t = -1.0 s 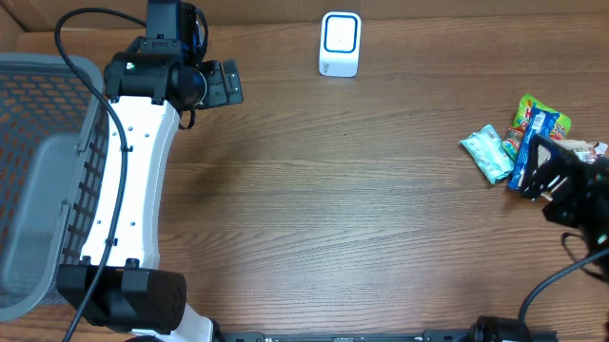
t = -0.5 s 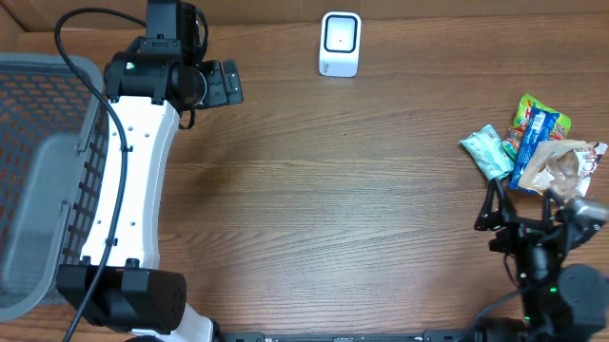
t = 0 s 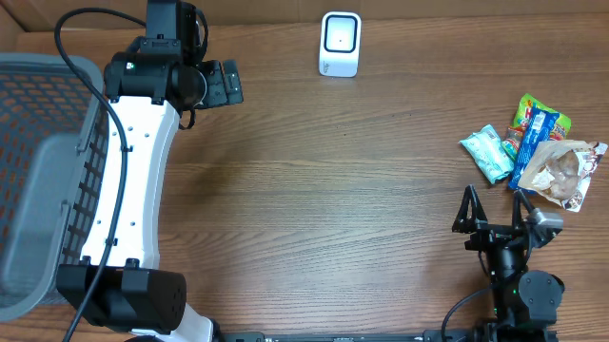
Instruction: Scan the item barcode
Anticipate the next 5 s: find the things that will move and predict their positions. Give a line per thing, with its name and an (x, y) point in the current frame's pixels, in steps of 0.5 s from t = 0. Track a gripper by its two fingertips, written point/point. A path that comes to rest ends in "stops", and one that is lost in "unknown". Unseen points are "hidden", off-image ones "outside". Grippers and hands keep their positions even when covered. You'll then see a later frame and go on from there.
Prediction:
robot's left gripper: (182, 97)/(232, 86) (182, 97)/(232, 86) (182, 97)/(232, 86) (185, 81)/(236, 70) (188, 118)/(237, 109) (180, 191)/(225, 183) (175, 197)/(224, 193) (172, 202)/(223, 199) stops

